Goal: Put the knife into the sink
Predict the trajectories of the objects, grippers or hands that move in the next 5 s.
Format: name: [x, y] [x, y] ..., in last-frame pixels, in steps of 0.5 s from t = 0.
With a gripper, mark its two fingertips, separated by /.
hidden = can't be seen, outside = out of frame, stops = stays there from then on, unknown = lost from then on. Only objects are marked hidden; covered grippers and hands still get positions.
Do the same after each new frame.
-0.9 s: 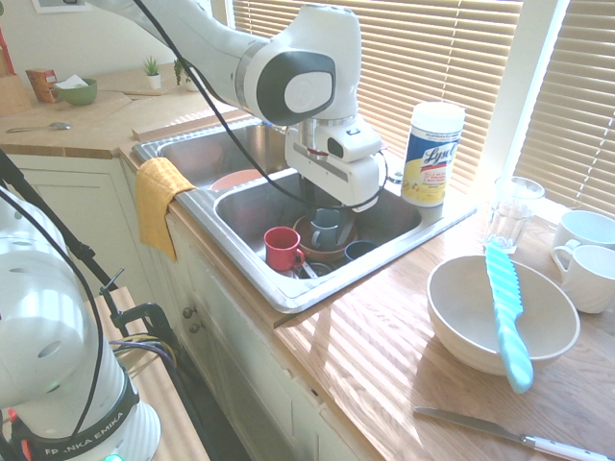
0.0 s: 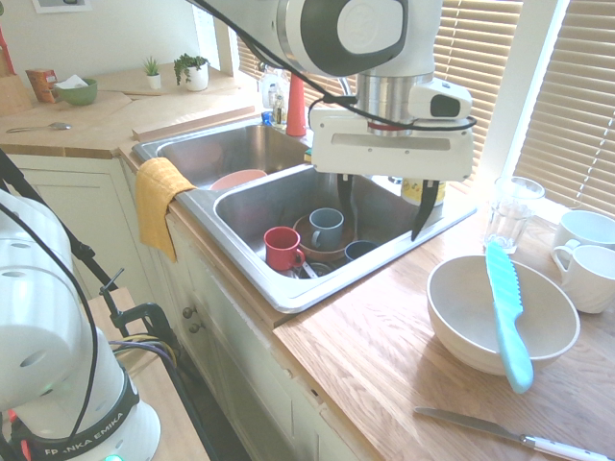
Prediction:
light blue plastic knife: [507, 315] [507, 315] [507, 314] [506, 312] [504, 310] [499, 302] [507, 279] [493, 226] [411, 159] [352, 179] [325, 202]
robot gripper: [347, 222]/[413, 240] [424, 272]/[493, 283] [450, 294]/[509, 303] [464, 309]/[511, 317] [478, 324]/[512, 331] [479, 320]/[503, 327] [485, 297]/[510, 303] [474, 242]/[497, 247] [401, 174]/[418, 180] [339, 184]/[352, 190] [312, 208]/[322, 215]

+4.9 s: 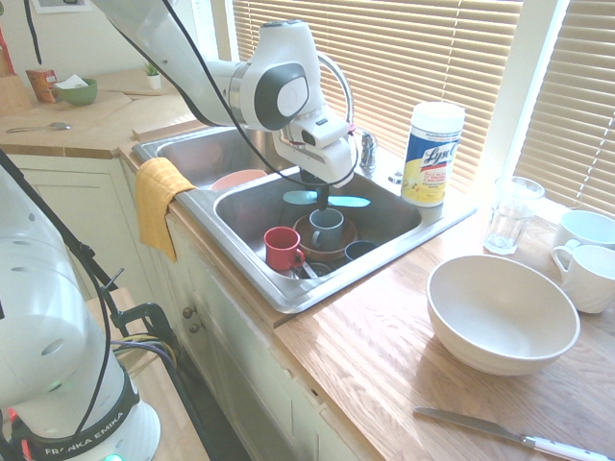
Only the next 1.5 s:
light blue plastic knife: [326, 199] [321, 224] [317, 248] [313, 268]
robot gripper: [313, 205]/[323, 211] [305, 229]/[315, 237] [297, 254]/[307, 263] [290, 274]/[301, 283]

